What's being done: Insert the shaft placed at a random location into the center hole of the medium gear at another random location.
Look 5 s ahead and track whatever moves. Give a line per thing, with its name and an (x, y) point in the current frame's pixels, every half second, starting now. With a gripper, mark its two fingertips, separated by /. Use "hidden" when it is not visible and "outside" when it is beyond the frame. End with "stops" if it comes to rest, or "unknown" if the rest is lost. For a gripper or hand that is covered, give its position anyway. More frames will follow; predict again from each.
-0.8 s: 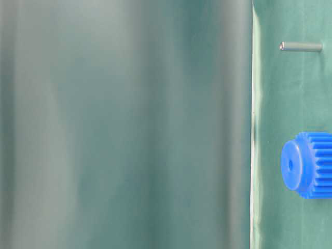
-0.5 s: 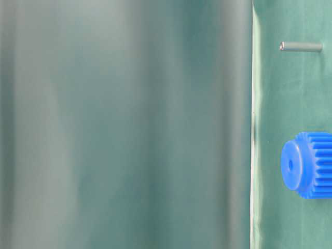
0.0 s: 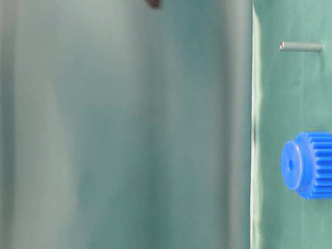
metal shaft: (301, 47) (301, 47) (301, 47) (301, 47) (288, 56) (264, 72) (240, 90) (240, 150) (241, 161) (264, 164) (268, 167)
black robot gripper: outside (279, 49)/(265, 47) (287, 51)/(273, 49) (290, 52)/(281, 50) (274, 61)/(269, 60) (249, 78)/(246, 76) (225, 96)/(223, 94) (225, 155)/(223, 152) (226, 166)/(224, 164) (249, 169)/(246, 167) (254, 176)/(251, 173)

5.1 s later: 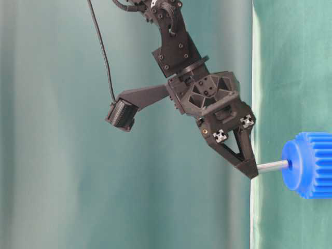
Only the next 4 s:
metal shaft: (268, 168) (255, 165) (265, 168) (296, 166) (301, 163) (304, 163) stops
black robot gripper: (254, 177)/(252, 174) (240, 173)/(238, 171) (250, 176)/(247, 174) (281, 174)/(278, 171) (286, 170)/(283, 167) (290, 169)/(286, 166) (298, 176)/(282, 164) (257, 167)/(242, 154) (232, 162)/(218, 148)

